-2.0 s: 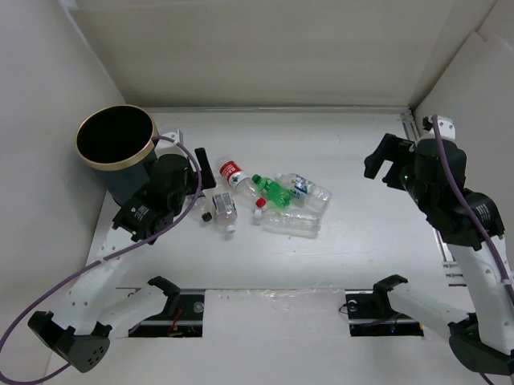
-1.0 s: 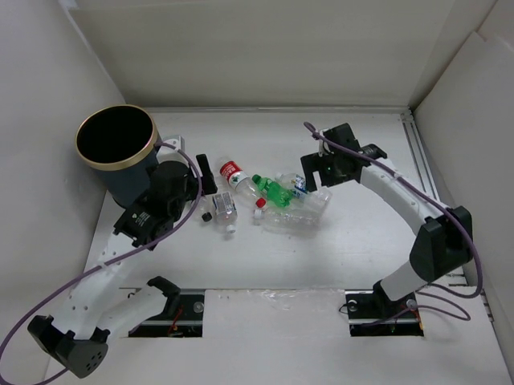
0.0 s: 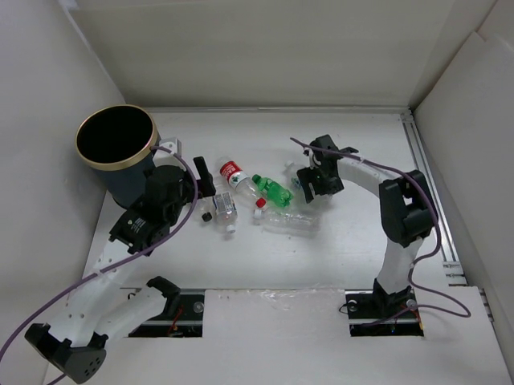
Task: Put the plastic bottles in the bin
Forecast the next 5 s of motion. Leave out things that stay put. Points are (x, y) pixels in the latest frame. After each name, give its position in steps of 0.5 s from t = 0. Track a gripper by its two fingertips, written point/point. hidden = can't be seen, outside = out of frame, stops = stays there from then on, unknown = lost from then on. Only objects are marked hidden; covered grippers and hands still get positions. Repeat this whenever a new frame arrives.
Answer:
clear bottle with blue-green label: (304, 180) (315, 155) (305, 144) (282, 148) (220, 102) (117, 100) (124, 137) hidden hidden hidden hidden
green bottle: (273, 190) (273, 190) (273, 190) (273, 190) (273, 190) (273, 190) (273, 190) (273, 190) (273, 190) (281, 180) (308, 145)
robot's left gripper: (178, 181)/(210, 175) (184, 180)/(216, 175) (258, 147)/(282, 150) (284, 131)/(294, 133) (211, 84)/(228, 77) (67, 95)/(81, 77) (74, 127)/(97, 101) (124, 120)/(152, 103) (170, 130)/(192, 121) (180, 129)/(202, 121) (276, 137)/(296, 136)
robot's right gripper: (309, 201)/(329, 195) (321, 192)/(341, 191) (298, 166)/(312, 164) (276, 174)/(287, 169) (288, 160)/(310, 159) (285, 178)/(310, 177) (293, 180)/(320, 182) (277, 195)/(301, 189) (271, 201)/(292, 191) (281, 196)/(295, 191) (303, 153)/(317, 155)

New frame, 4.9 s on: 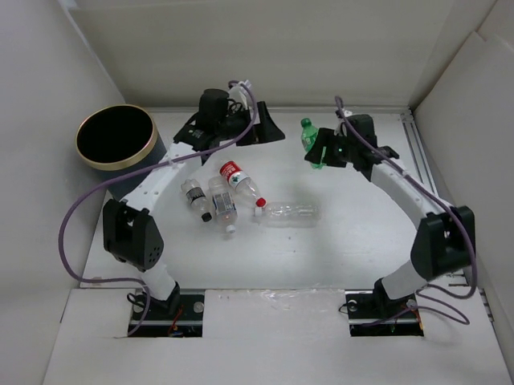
green bottle: (312, 144) (292, 149) (266, 141) (187, 125) (107, 109) hidden hidden hidden hidden hidden hidden
clear unlabelled bottle: (288, 213) (289, 212) (289, 211) (289, 212) (288, 213) (288, 213) (288, 213) (286, 214) (297, 215) (326, 177) (327, 153)
robot's left gripper: (262, 138)/(283, 135) (293, 130)/(310, 128) (297, 123)/(303, 123) (202, 72)/(208, 69) (81, 96)/(86, 88) (84, 129)/(100, 102) (170, 99)/(201, 94) (209, 123)/(234, 124) (213, 123)/(237, 126) (296, 144)/(317, 154) (318, 145)/(335, 157)
robot's right gripper: (305, 158)/(320, 160) (288, 165)/(297, 162) (287, 159)/(300, 156) (300, 166)/(321, 170) (290, 175)/(312, 178) (286, 178)/(312, 182) (301, 194)/(318, 216) (303, 194)/(314, 218) (306, 204)/(310, 214) (341, 152)/(350, 164) (333, 128)/(341, 136)

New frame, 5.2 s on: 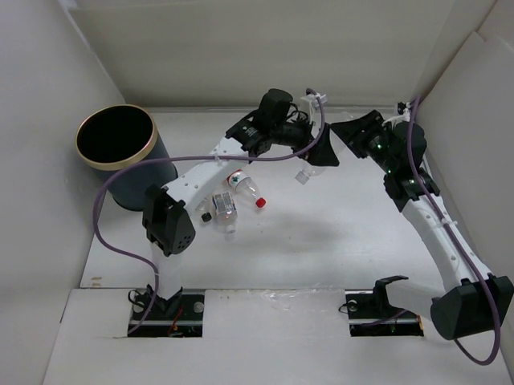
clear unlabelled bottle: (324, 150) (309, 115) (91, 73) (111, 145) (111, 147) hidden (111, 148) stops
bottle with red label and cap: (242, 182) (242, 182) (242, 182) (242, 182) (242, 182) (242, 176) (277, 163) (292, 129) (287, 131) (196, 101) (91, 95)
robot's left gripper: (323, 152)/(339, 163) (308, 125)/(319, 127) (90, 82)/(102, 70) (90, 137)/(111, 112) (110, 106)/(138, 87) (160, 124)/(182, 114) (213, 125)/(233, 120) (276, 135)/(292, 133) (288, 118)/(295, 117) (190, 59)/(197, 54) (71, 95)/(78, 86)
robot's right gripper: (332, 125)/(338, 132) (340, 114)/(353, 128) (316, 141)/(333, 152) (283, 149)/(304, 153) (242, 173)/(264, 169) (244, 189)/(263, 184) (274, 182)/(280, 182) (292, 148)/(297, 148) (286, 155)/(290, 155) (290, 163)/(307, 165) (275, 176)/(293, 175)

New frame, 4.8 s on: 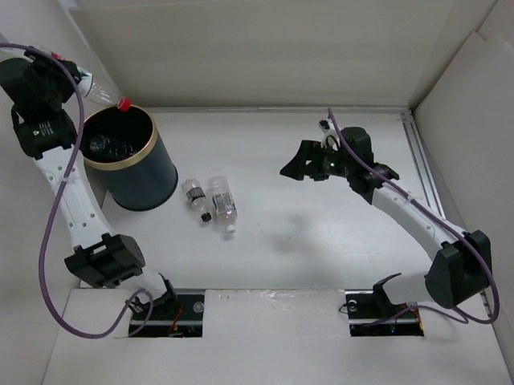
bottle with red label and cap: (81, 81) (107, 118) (126, 147) hidden hidden (112, 153) stops
clear bottle with blue-orange label: (223, 205) (223, 205) (224, 204) (229, 202) (260, 179) (296, 151) (290, 149) (239, 113) (147, 92) (121, 129) (126, 138)
robot's left gripper: (66, 73)/(74, 64) (70, 127)/(90, 99) (112, 102)/(141, 84) (143, 141)/(169, 128) (192, 136)/(215, 129) (268, 139)/(285, 137) (279, 130)/(291, 130) (263, 93)/(273, 90) (77, 80)/(88, 65) (63, 119)/(83, 90) (85, 105)/(111, 79)
robot's right gripper: (281, 171)/(299, 170) (253, 184)/(274, 181) (220, 201)/(242, 195) (220, 212)/(240, 206) (262, 199)/(278, 198) (282, 161)/(293, 161) (274, 166)/(284, 165) (275, 155)/(292, 154) (289, 174)/(309, 174) (272, 187)/(292, 182) (222, 191)/(245, 184)

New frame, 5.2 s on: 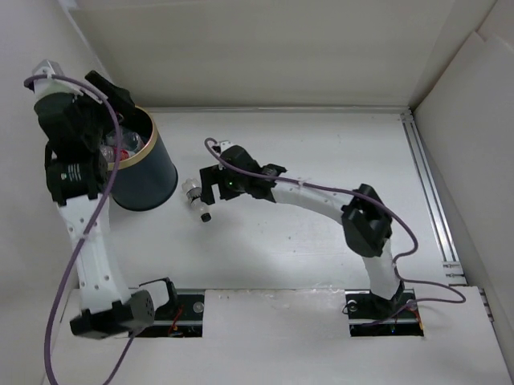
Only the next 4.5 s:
small bottle with black cap: (197, 200) (198, 200) (215, 193) (253, 144) (248, 143) (187, 74) (159, 99) (135, 133) hidden (141, 137)
robot's left gripper: (98, 112)/(127, 90) (138, 144)/(164, 131) (156, 139)/(178, 130) (229, 125)/(247, 120) (252, 121)/(260, 118) (183, 50)/(196, 43) (87, 80)/(103, 66) (81, 109)/(105, 85) (133, 87)/(165, 73) (126, 174)/(161, 169)
robot's right gripper: (203, 198)/(226, 190) (193, 209)/(213, 201) (218, 209)/(229, 205) (245, 151)/(253, 150) (241, 151)/(248, 150) (260, 148)/(279, 151) (268, 174)/(287, 176) (267, 179)/(286, 178) (287, 160)/(313, 160) (362, 159)/(393, 163)

